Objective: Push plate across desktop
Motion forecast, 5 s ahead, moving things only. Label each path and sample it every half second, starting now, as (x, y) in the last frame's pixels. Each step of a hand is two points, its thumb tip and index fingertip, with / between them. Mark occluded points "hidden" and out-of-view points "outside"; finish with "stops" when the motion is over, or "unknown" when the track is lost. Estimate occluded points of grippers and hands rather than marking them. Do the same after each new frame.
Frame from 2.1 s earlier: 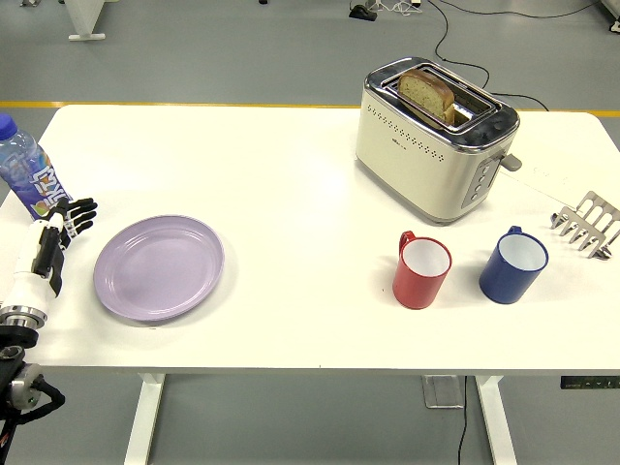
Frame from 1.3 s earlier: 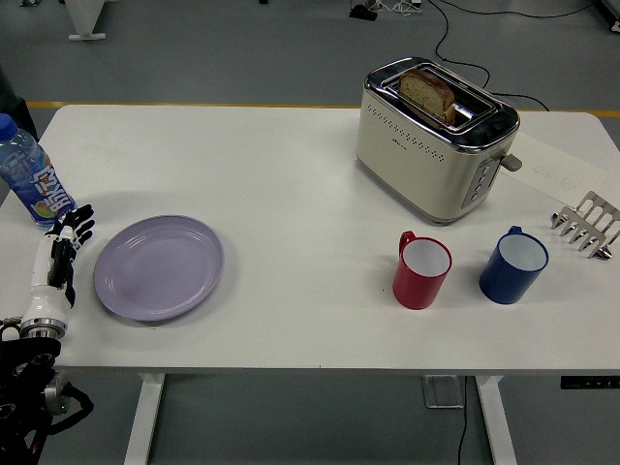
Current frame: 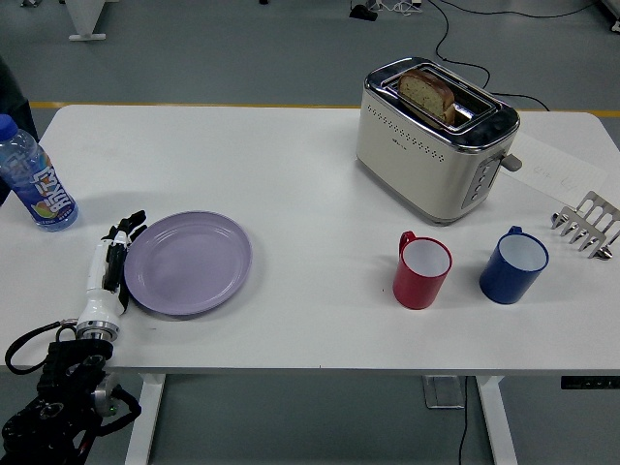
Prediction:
purple plate: (188, 264) (208, 266) (224, 268) (248, 272) (271, 276) (283, 282) (294, 284) (303, 293) (307, 297) (315, 299) (321, 302)
black and white robot hand: (125, 220)/(143, 212) (146, 221)/(165, 214) (164, 220)/(182, 213) (191, 220)/(210, 213) (217, 220)/(236, 214) (232, 224)/(251, 219) (243, 229)/(263, 225) (255, 233)/(275, 230) (260, 233)/(280, 230) (267, 234)/(289, 231) (274, 235)/(295, 232)

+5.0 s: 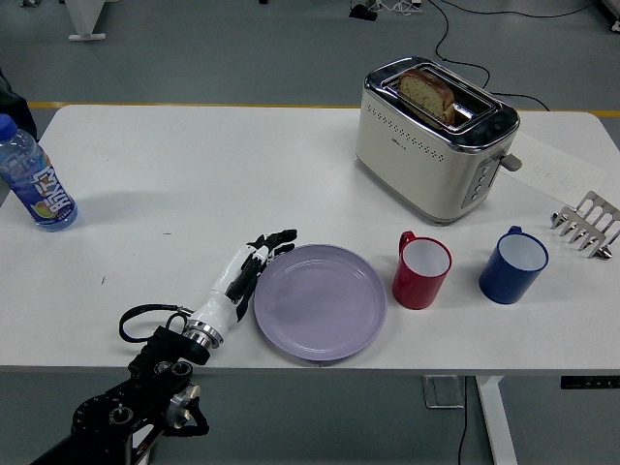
black and white robot hand: (274, 235)/(295, 232) (280, 237)/(301, 234) (282, 223)/(304, 220) (260, 183)/(284, 181) (221, 167)/(252, 172) (108, 152)/(143, 154) (41, 174)/(77, 168) (16, 193)/(48, 180) (4, 203)/(36, 189) (0, 217)/(25, 201) (0, 220)/(19, 205)

